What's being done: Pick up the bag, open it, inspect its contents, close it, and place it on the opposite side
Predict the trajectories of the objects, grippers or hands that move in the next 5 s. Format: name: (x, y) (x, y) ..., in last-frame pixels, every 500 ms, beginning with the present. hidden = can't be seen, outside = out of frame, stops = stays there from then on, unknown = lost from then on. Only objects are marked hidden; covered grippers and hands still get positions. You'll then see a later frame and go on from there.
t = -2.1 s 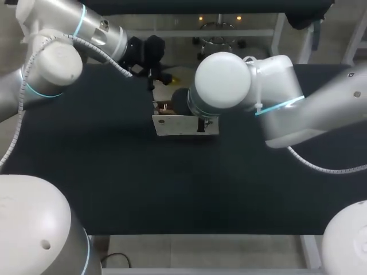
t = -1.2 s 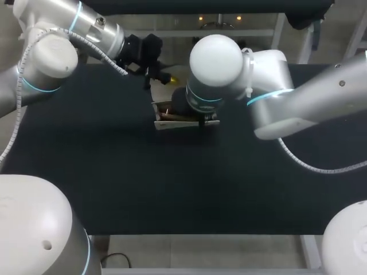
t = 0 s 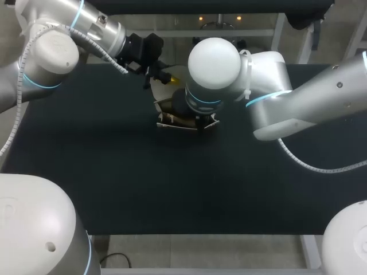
white handbag: (183, 102) (183, 101) (183, 100) (182, 107) (180, 113) (178, 116) (178, 123) (178, 124) (174, 124) (171, 122) (171, 122)
robot's left gripper: (175, 78) (176, 78) (177, 78) (177, 77) (174, 84) (174, 90) (175, 100) (173, 101) (171, 100) stops
robot's right gripper: (200, 110) (200, 110) (199, 108) (199, 100) (201, 100) (202, 106) (201, 111) (203, 116) (190, 139) (191, 139) (189, 136)

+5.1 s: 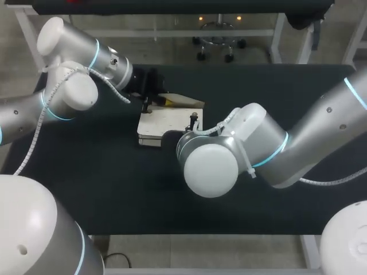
robot's left gripper: (169, 100) (169, 101) (169, 102) (169, 102) (170, 104) (168, 108) (163, 104) (163, 104) (163, 107) (160, 120) (158, 117)

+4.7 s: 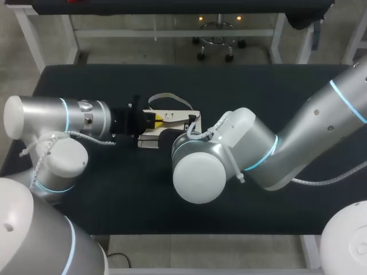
robot's left gripper: (159, 121) (158, 116) (162, 116) (159, 118) (161, 114) (164, 114) (161, 117) stops

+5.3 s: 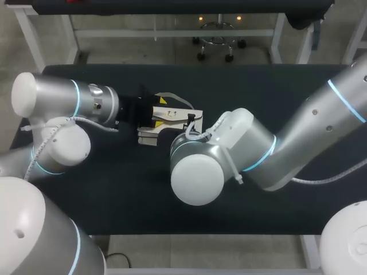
robot's left gripper: (160, 112) (156, 107) (148, 106) (144, 106) (144, 101) (142, 103) (141, 103) (134, 103) (131, 111) (134, 114) (136, 112)
robot's right gripper: (187, 132) (189, 129) (196, 117) (202, 111) (206, 104) (218, 101) (222, 101) (220, 107) (221, 107) (220, 112) (211, 115)

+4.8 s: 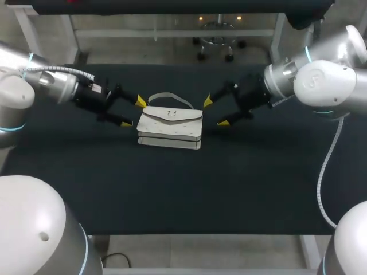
robot's left gripper: (135, 113) (139, 113) (142, 112) (144, 113) (144, 116) (144, 116) (145, 118) (143, 115) (129, 113) (116, 116) (108, 113)
robot's right gripper: (216, 113) (207, 116) (205, 117) (202, 117) (201, 119) (200, 118) (200, 120) (200, 118) (203, 120) (205, 125) (201, 127)

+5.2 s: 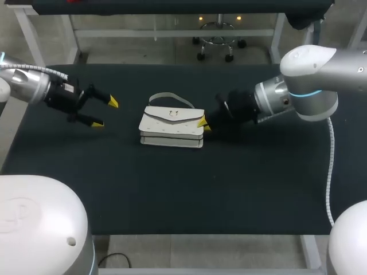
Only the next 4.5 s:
white handbag: (171, 125) (178, 123) (184, 121) (210, 109) (237, 101) (242, 101) (261, 95) (280, 88) (297, 84) (313, 80)
robot's left gripper: (106, 113) (101, 108) (100, 107) (89, 99) (79, 93) (75, 90) (64, 83) (68, 81) stops
robot's right gripper: (202, 126) (211, 119) (214, 119) (240, 108) (265, 98) (271, 97) (287, 92) (309, 84) (329, 82) (342, 79)

